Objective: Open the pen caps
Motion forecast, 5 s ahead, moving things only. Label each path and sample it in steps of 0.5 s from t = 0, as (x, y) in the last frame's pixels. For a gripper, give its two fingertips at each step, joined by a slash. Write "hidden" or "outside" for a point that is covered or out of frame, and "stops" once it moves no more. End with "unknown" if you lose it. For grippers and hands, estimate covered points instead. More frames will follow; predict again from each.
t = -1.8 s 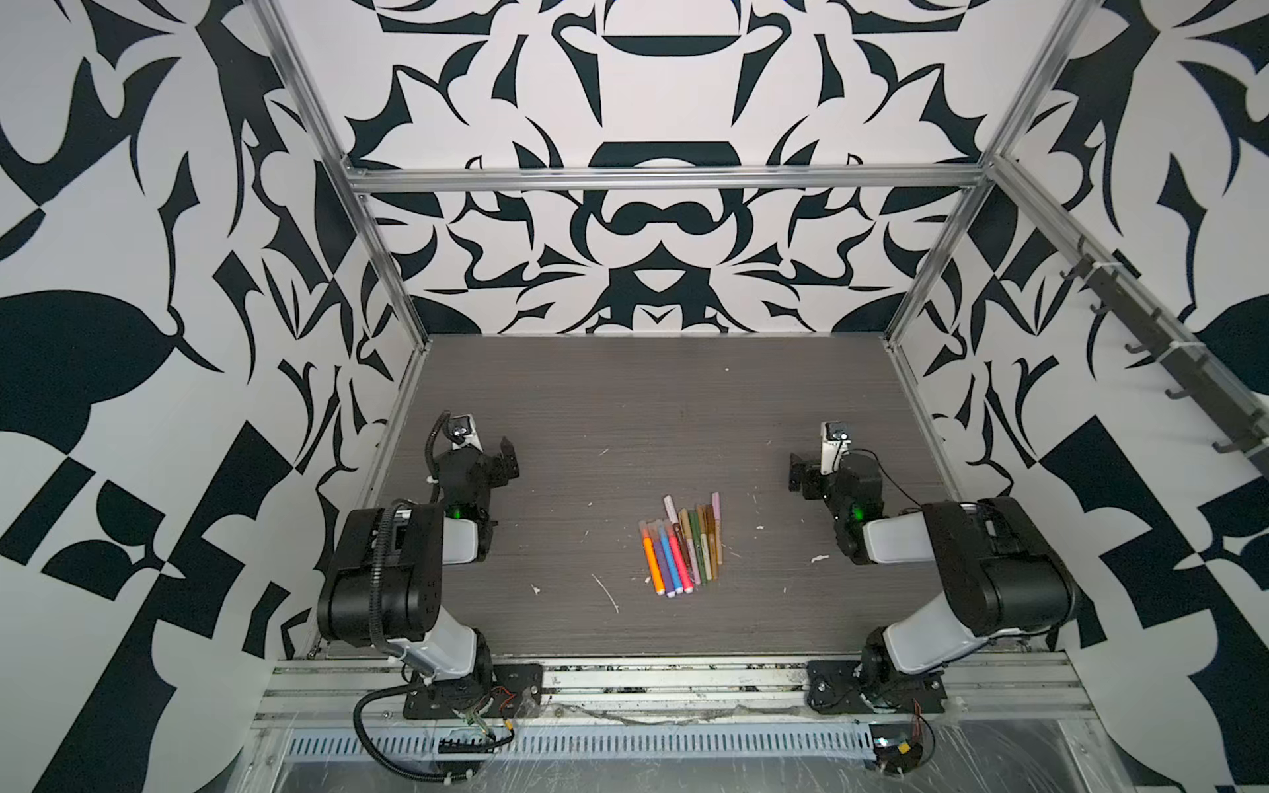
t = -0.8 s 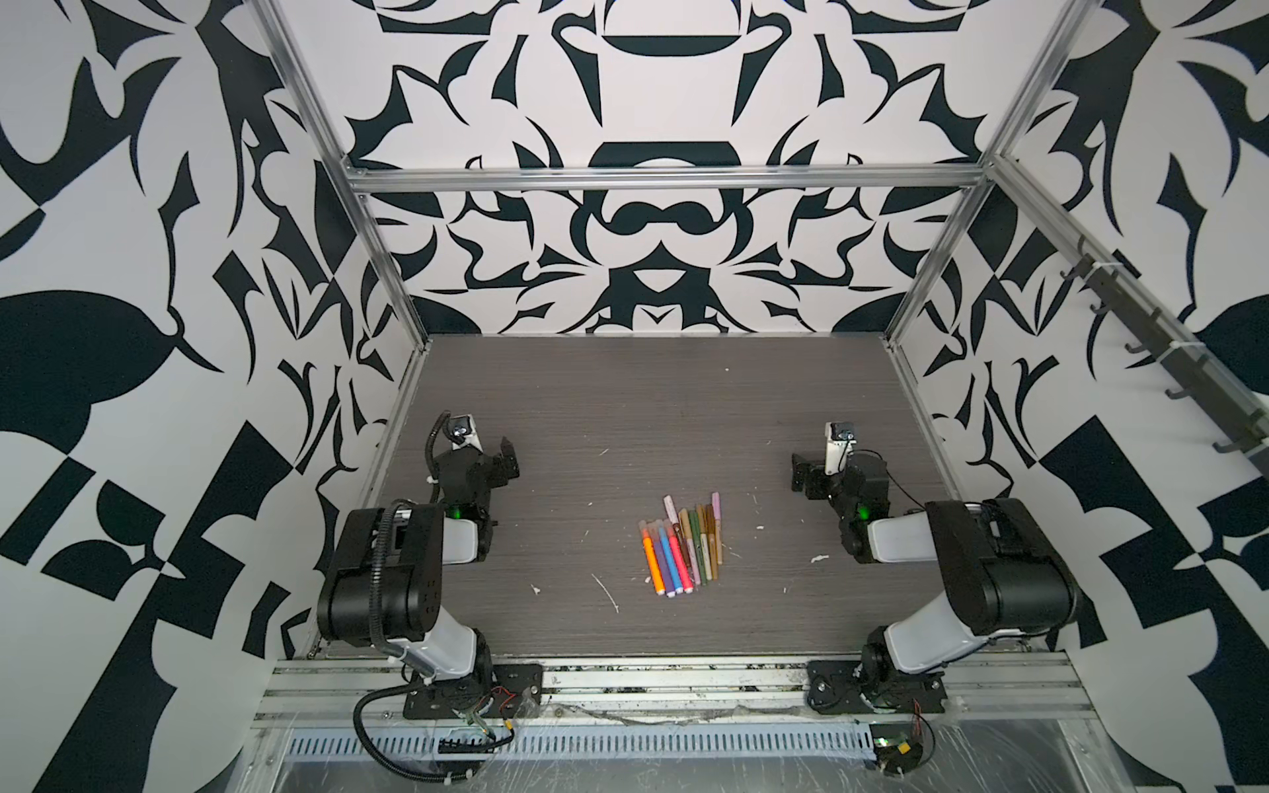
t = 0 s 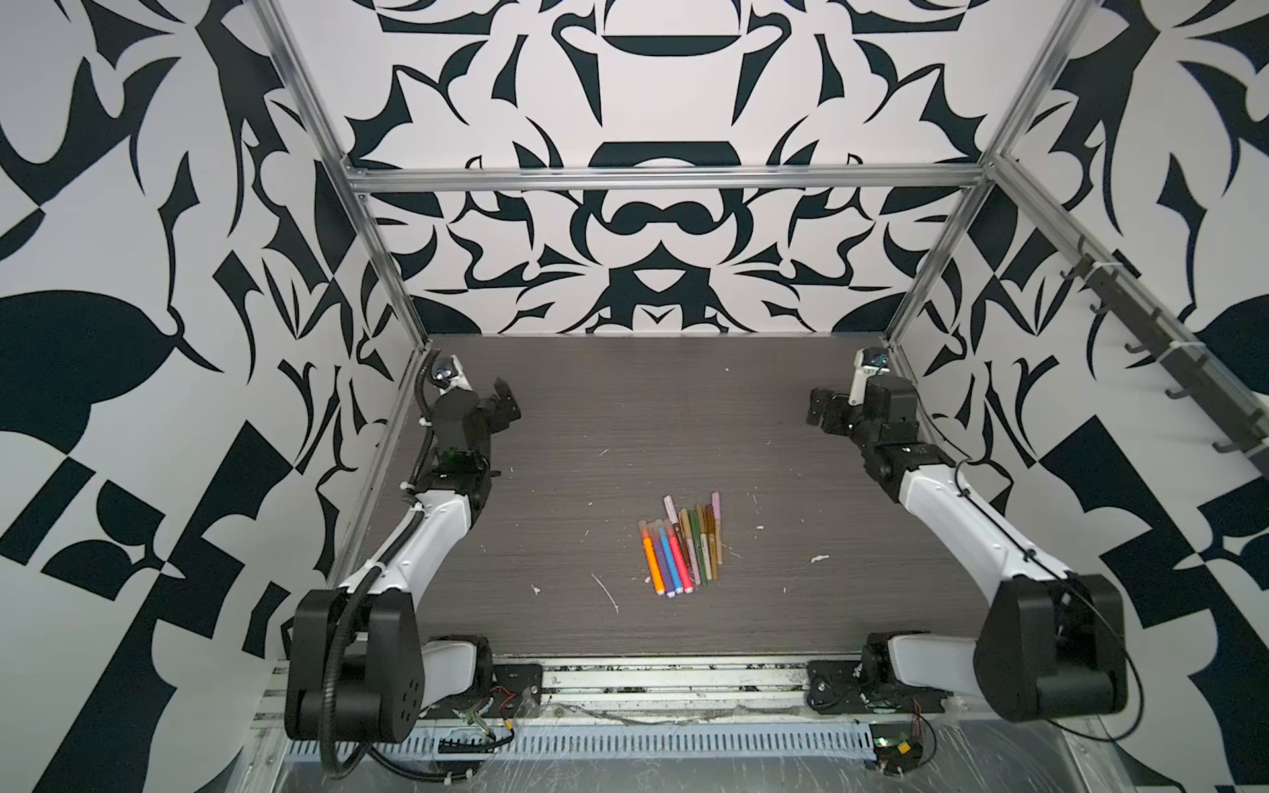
pink pen cap: (716, 504) (716, 504) (716, 504) (716, 504) (716, 504) (714, 504) hidden (724, 406) (698, 426) (685, 435) (679, 439)
tan pen body: (718, 537) (718, 537) (718, 537) (718, 537) (718, 537) (721, 537) hidden (730, 438) (702, 450) (690, 458) (686, 463)
robot's left gripper: (453, 398)/(503, 381) (570, 411)/(621, 406) (542, 449)/(590, 429) (547, 458)/(589, 432) (547, 459)/(589, 432) (546, 459)/(588, 432) (558, 455)/(599, 429) (602, 430)/(638, 406) (666, 439)/(690, 419) (678, 436)/(691, 424) (683, 431)/(687, 427)
robot's right gripper: (814, 394)/(864, 402) (732, 471)/(770, 477) (730, 537)/(749, 537) (726, 554)/(741, 554) (719, 552)/(733, 553) (724, 551)/(738, 552) (738, 550)/(746, 550) (749, 482)/(752, 483) (698, 465)/(700, 466) (686, 474)/(688, 475) (683, 473)/(685, 474)

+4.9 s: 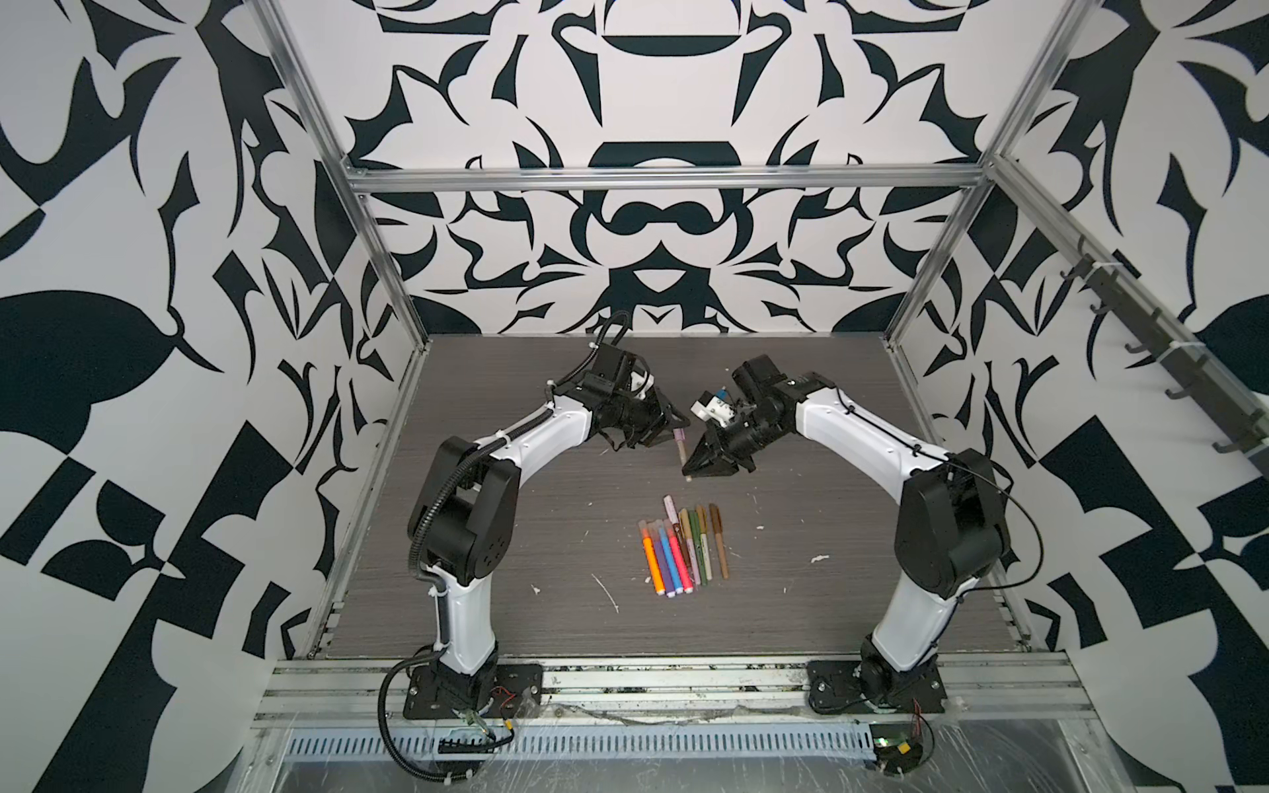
pink pen cap: (680, 438) (677, 443) (675, 441) (672, 433) (643, 421) (601, 421) (594, 448) (600, 457) stops
tan pen body: (686, 462) (684, 465) (683, 463) (680, 455) (688, 467) (711, 485) (751, 458) (753, 437) (744, 434) stops
robot's left gripper: (681, 433)/(690, 424) (680, 436)/(683, 432) (674, 433)/(678, 429) (674, 432)/(678, 428) (621, 356)/(624, 353) (597, 425)/(602, 423) (594, 456)/(599, 455) (592, 455)/(612, 452) (585, 448)/(612, 442) (587, 463)/(610, 458) (589, 457)/(608, 453)
robot's right gripper: (684, 473)/(685, 474) (684, 468)/(695, 469) (679, 462)/(689, 463) (678, 465)/(679, 465) (697, 532)/(700, 532) (707, 500)/(710, 500) (749, 468)/(752, 469) (746, 448)/(750, 448) (742, 443)/(746, 442) (736, 442)/(749, 441) (738, 410)/(755, 410)

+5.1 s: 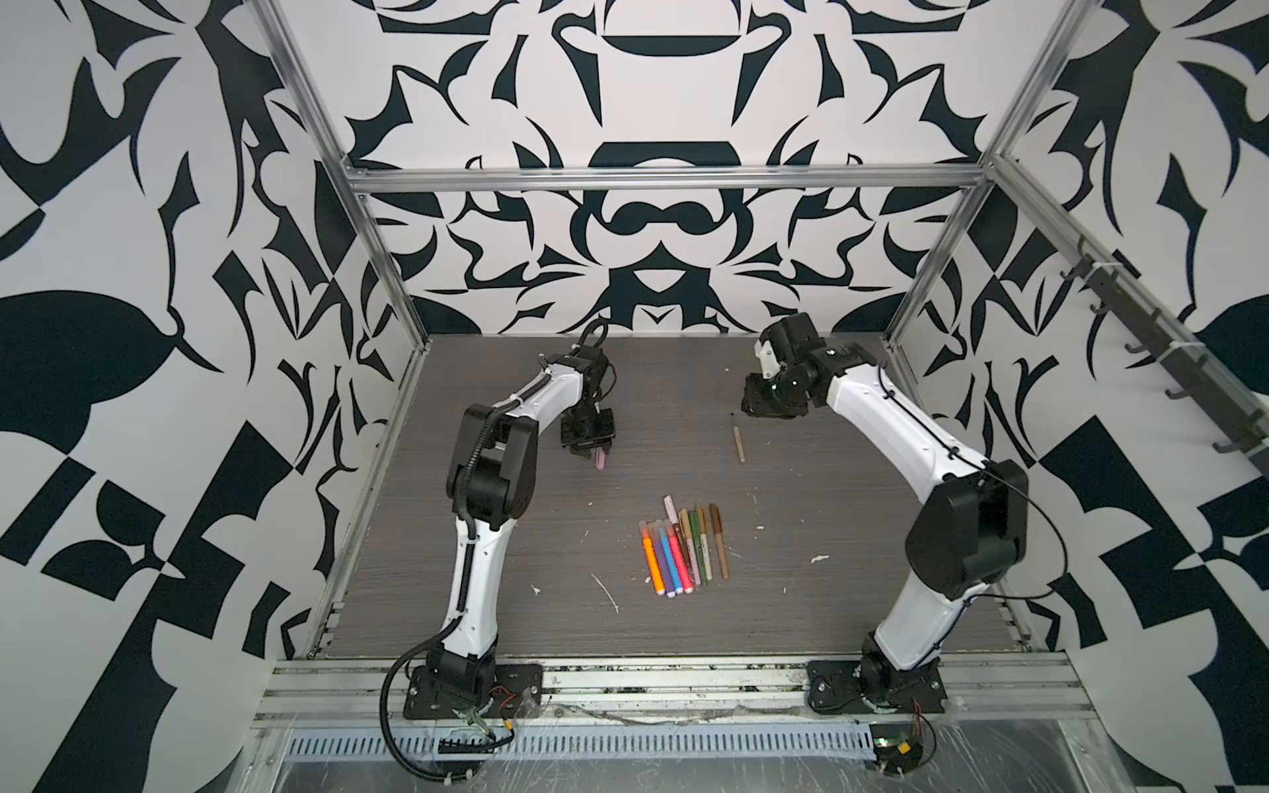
brown pen cap: (716, 517) (716, 517) (716, 517) (716, 517) (716, 517) hidden hidden (682, 434) (686, 439) (683, 446) (679, 448)
brown pen body: (722, 549) (722, 549) (722, 549) (722, 549) (722, 549) (722, 549) (720, 547) (690, 470) stops
robot's left gripper: (592, 455)/(607, 453) (598, 453)/(606, 451) (606, 440)/(615, 438) (604, 440)/(622, 435) (605, 432)/(625, 423) (607, 438)/(625, 428) (614, 442)/(632, 431) (662, 462)/(680, 449) (668, 450)/(686, 437) (671, 452)/(689, 438) (680, 443)/(683, 440)
robot's right gripper: (742, 407)/(759, 408) (746, 427)/(763, 429) (741, 453)/(758, 454) (725, 500)/(742, 498) (727, 564)/(744, 561) (724, 567)/(735, 565) (729, 563)/(733, 563) (691, 485)/(694, 484) (700, 490)/(704, 490) (685, 492)/(688, 492) (681, 489)/(689, 489)

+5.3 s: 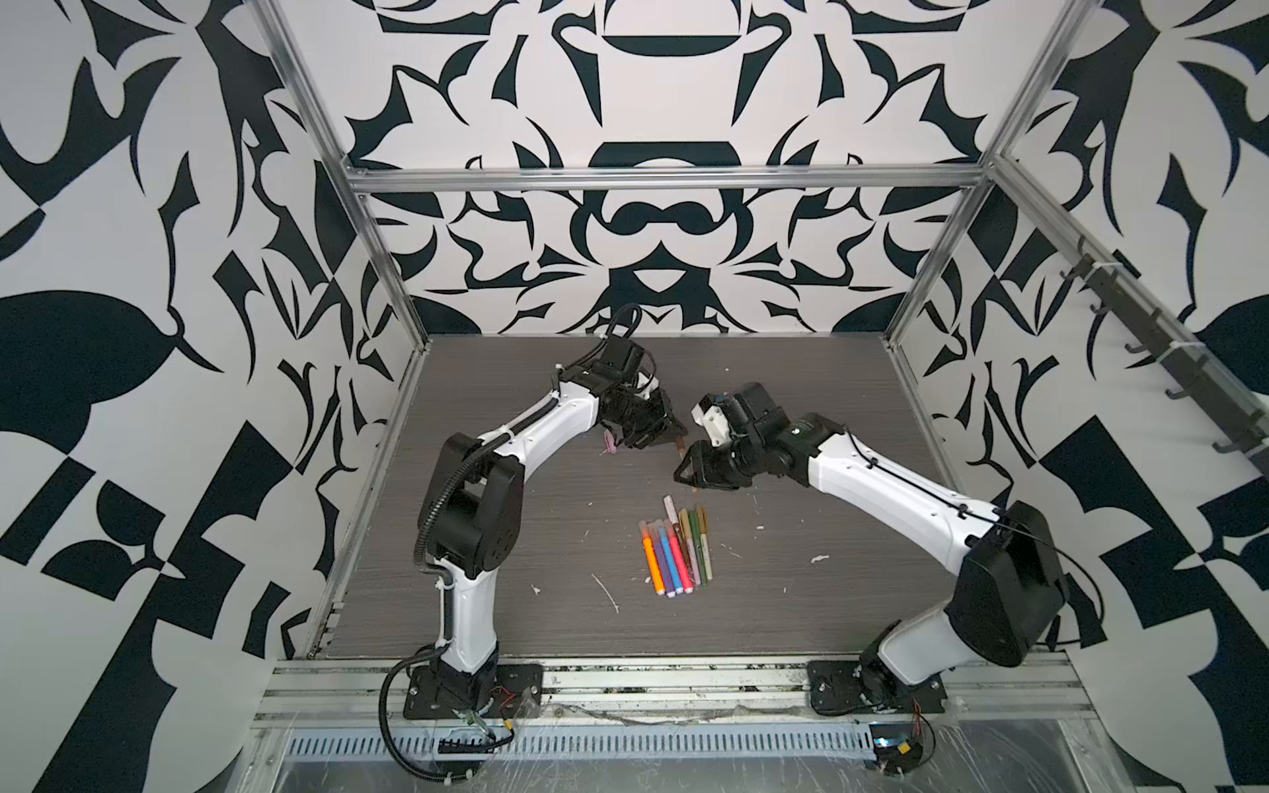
brown pen cap: (680, 446) (678, 436) (673, 422) (637, 433) (590, 453) (582, 455) (592, 446) stops
brown pen body: (690, 474) (688, 465) (685, 456) (688, 471) (694, 493) (699, 502) (704, 502) (714, 491) (728, 473) (737, 465) (754, 444)
robot's left gripper: (683, 438)/(687, 435) (685, 438)/(689, 435) (680, 423)/(684, 420) (614, 387)/(618, 384) (582, 447)/(586, 445) (581, 456)/(585, 454) (587, 446)/(596, 441) (589, 444)/(601, 437) stops
robot's right gripper: (676, 476)/(692, 477) (679, 469)/(688, 471) (680, 462)/(683, 463) (684, 516)/(688, 517) (691, 510)/(694, 511) (696, 510)/(699, 510) (701, 511)/(705, 512) (706, 501)/(709, 502) (722, 482)/(725, 482) (727, 479)/(731, 480) (764, 447)/(767, 448)

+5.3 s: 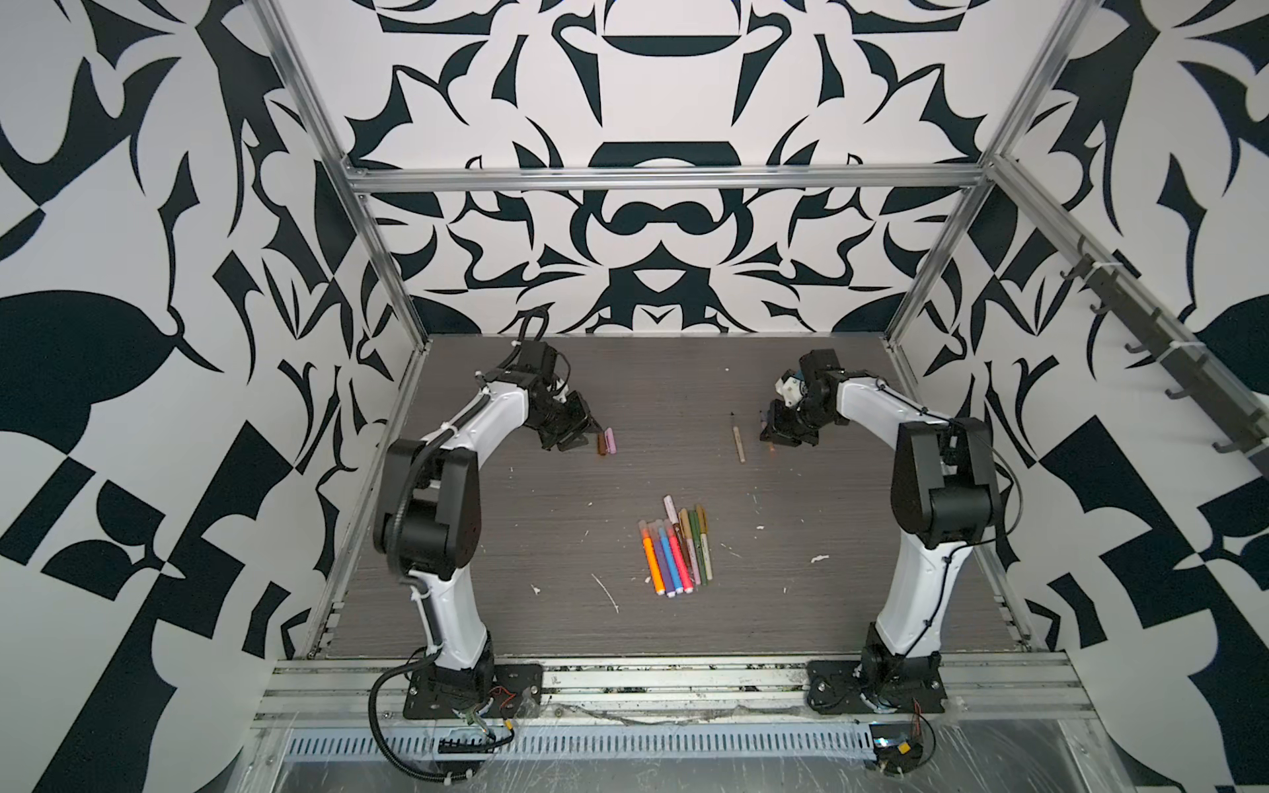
brown pen body: (765, 430) (756, 432) (742, 434) stops
ochre pen cap: (702, 519) (702, 519) (702, 519) (702, 519) (702, 519) (702, 519) (702, 519) (703, 519) (710, 517) (707, 512) (693, 465)
cream pen body: (706, 551) (706, 551) (706, 551) (706, 551) (706, 551) (706, 551) (706, 551) (707, 551) (714, 548) (714, 544) (703, 501)
robot's left gripper: (588, 441)/(601, 431) (589, 444)/(602, 433) (588, 445)/(601, 434) (589, 444)/(601, 432) (641, 500)/(657, 488) (655, 508)/(671, 496) (656, 506)/(672, 494) (649, 505)/(664, 491) (646, 501)/(662, 488) (646, 503)/(664, 489) (656, 481)/(679, 469)
robot's right gripper: (762, 438)/(765, 439) (747, 438)/(750, 439) (740, 435)/(751, 440) (747, 438)/(757, 442) (739, 548)/(750, 548) (738, 584)/(750, 584) (719, 573)/(731, 573) (708, 570)/(719, 570) (716, 569)/(726, 569) (720, 562)/(724, 562) (709, 521)/(713, 520)

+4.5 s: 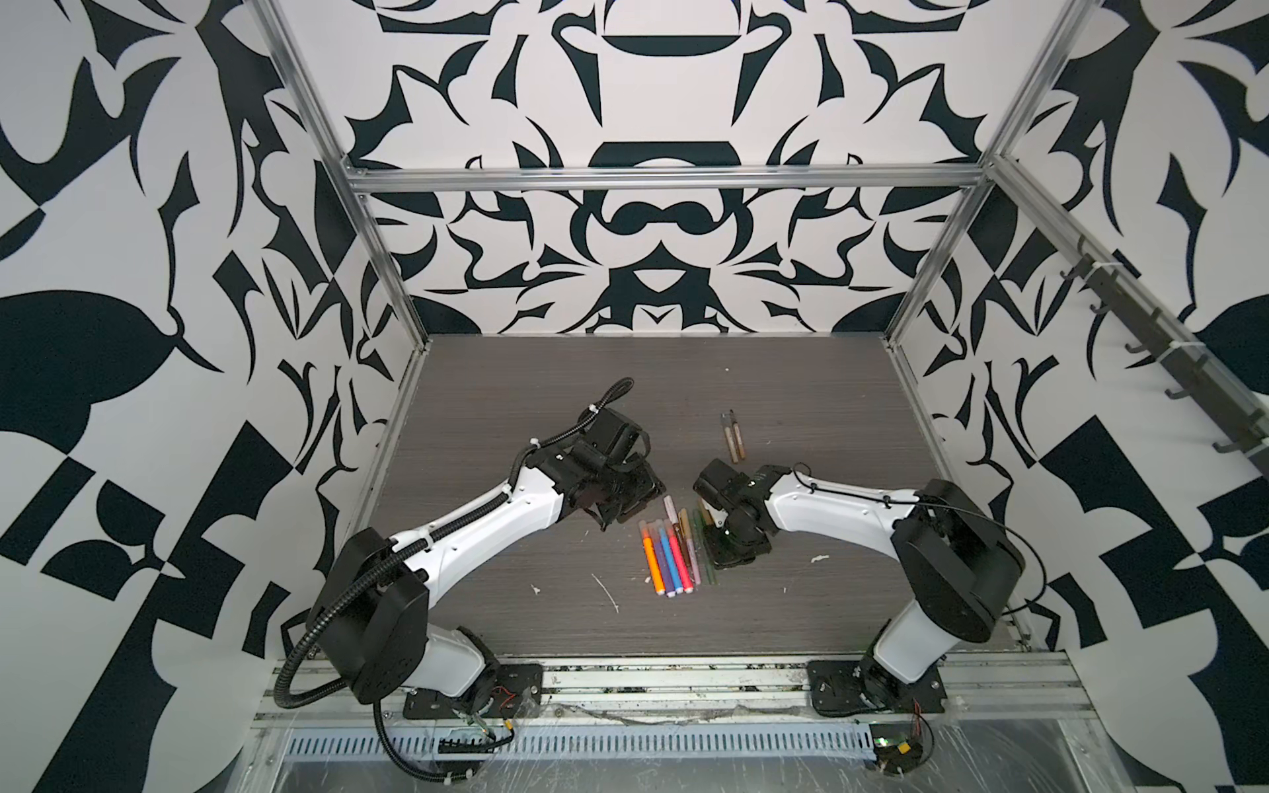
ochre pen cap: (706, 511) (692, 462) (692, 457) (690, 455) (688, 453) (686, 452) (687, 453) (688, 454) (684, 452) (679, 450) (673, 440)
cream pen body: (714, 543) (702, 498) (702, 493) (700, 489) (698, 486) (696, 484) (698, 485) (700, 486) (699, 482) (698, 478) (691, 467)
robot's left gripper: (645, 503)/(664, 489) (657, 479)/(680, 468) (664, 477)/(684, 463) (677, 454)/(697, 438) (688, 461)/(698, 453) (688, 460)/(698, 452) (693, 457)/(697, 454) (690, 455)/(695, 452) (692, 455)/(696, 452) (674, 447)/(678, 443) (669, 436)/(674, 432)
robot's right gripper: (721, 562)/(724, 561) (709, 520)/(712, 519) (702, 514)/(705, 514) (704, 508)/(707, 508) (697, 501)/(700, 501) (699, 501)/(702, 501) (702, 503)/(707, 504) (695, 491)/(699, 492) (697, 500)/(700, 500) (700, 496)/(703, 496) (692, 488)/(694, 488)

